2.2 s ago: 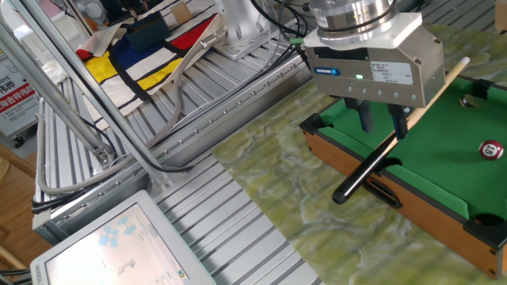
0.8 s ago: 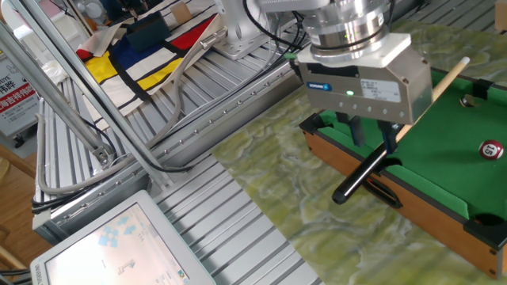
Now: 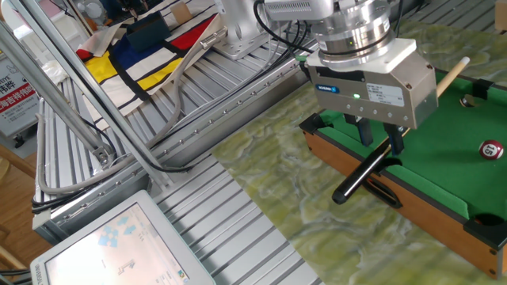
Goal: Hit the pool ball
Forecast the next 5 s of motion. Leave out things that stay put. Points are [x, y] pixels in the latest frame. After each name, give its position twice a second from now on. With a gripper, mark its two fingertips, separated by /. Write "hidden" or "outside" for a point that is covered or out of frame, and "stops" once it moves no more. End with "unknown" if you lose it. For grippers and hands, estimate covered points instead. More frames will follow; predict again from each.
wooden pool cue with black handle: [399, 132] [399, 132] [400, 132] [400, 133] [401, 133] [402, 133] [400, 141] [395, 154] [391, 167] [369, 165] [347, 162]
robot gripper: [367, 145]/[398, 154] [371, 146]/[396, 154] [376, 149]/[394, 155] [376, 151]/[393, 157] [376, 151]/[392, 157] [377, 151]/[393, 157] [375, 159]/[392, 166] [371, 172]/[389, 180] [367, 185]/[387, 194] [346, 183]/[365, 191] [324, 181]/[344, 188]

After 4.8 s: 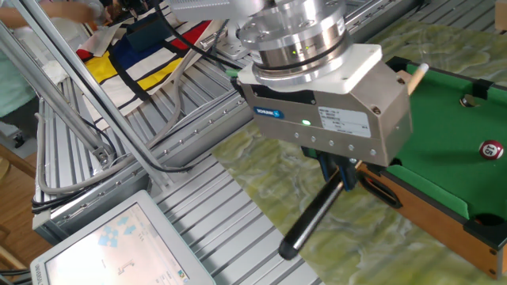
wooden pool cue with black handle: [353, 163] [341, 160] [337, 159] [345, 184] [353, 209] [360, 234] [369, 246] [375, 254] [375, 256] [381, 268] [396, 273]
robot gripper: [330, 182]/[349, 189] [319, 179]/[338, 186] [316, 177]/[335, 184] [323, 205]/[343, 213] [329, 232]/[351, 241] [336, 259]/[360, 269] [347, 268]/[372, 278] [353, 277]/[379, 283] [351, 283]/[379, 283] [358, 283]/[387, 283] [374, 283]/[404, 283]

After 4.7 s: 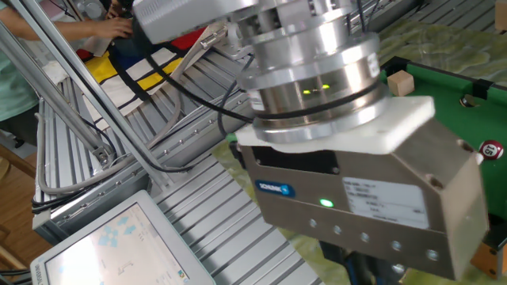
wooden pool cue with black handle: [382, 270] [405, 274] [429, 279] [432, 279] [432, 277] [429, 272] [426, 262] [423, 244] [417, 207] [425, 190] [426, 205]
robot gripper: [359, 283]/[389, 283] [383, 283]/[414, 283] [408, 283]/[440, 283] [412, 283]/[443, 283] [413, 283]/[444, 283] [410, 283]/[442, 283] [409, 283]/[441, 283] [405, 280]/[438, 283] [395, 253]/[430, 263] [401, 243]/[438, 252] [404, 256]/[441, 265]

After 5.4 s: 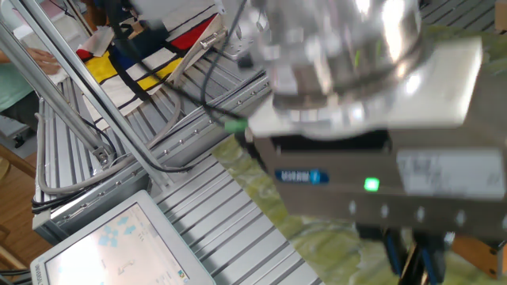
wooden pool cue with black handle: [418, 230] [423, 252] [429, 272] [441, 276] [447, 278] [447, 278] [447, 277] [446, 275] [441, 259] [435, 240] [442, 252]
robot gripper: [399, 272]/[435, 282] [405, 279]/[436, 283] [411, 283]/[440, 283] [424, 283]/[452, 283] [430, 283]/[459, 283] [431, 283]/[459, 283] [431, 283]/[459, 283] [430, 283]/[458, 283] [424, 276]/[452, 280] [417, 266]/[445, 273] [424, 274]/[453, 279]

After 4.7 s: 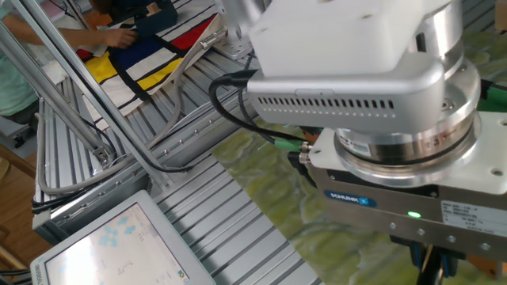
wooden pool cue with black handle: [436, 239] [446, 260] [444, 279] [441, 283] [450, 283] [456, 283] [459, 283] [459, 283] [462, 283] [466, 282] [466, 275]
robot gripper: [417, 267]/[446, 275] [428, 278]/[457, 281] [423, 283]/[452, 283] [414, 283]/[442, 283] [425, 283]/[453, 283] [432, 283]/[459, 283] [434, 283]/[461, 283] [434, 283]/[460, 283] [438, 283]/[465, 283] [444, 283]/[469, 283] [445, 283]/[469, 283]

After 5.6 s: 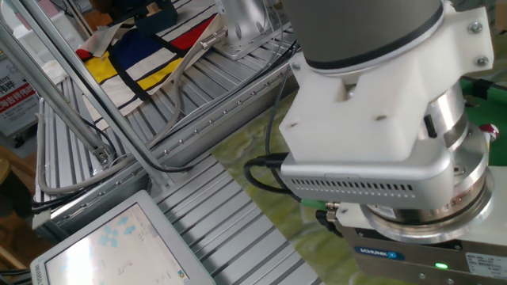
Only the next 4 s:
wooden pool cue with black handle: [462, 264] [449, 240] [448, 234] [450, 257] [437, 283] [447, 283] [457, 281] [471, 276] [482, 269]
robot gripper: [442, 283]/[466, 283] [434, 270]/[457, 275] [433, 267]/[458, 274] [430, 283]/[457, 283] [405, 283]/[434, 283] [420, 283]/[448, 283] [436, 283]/[463, 283] [454, 283]/[480, 283] [465, 283]/[491, 283]

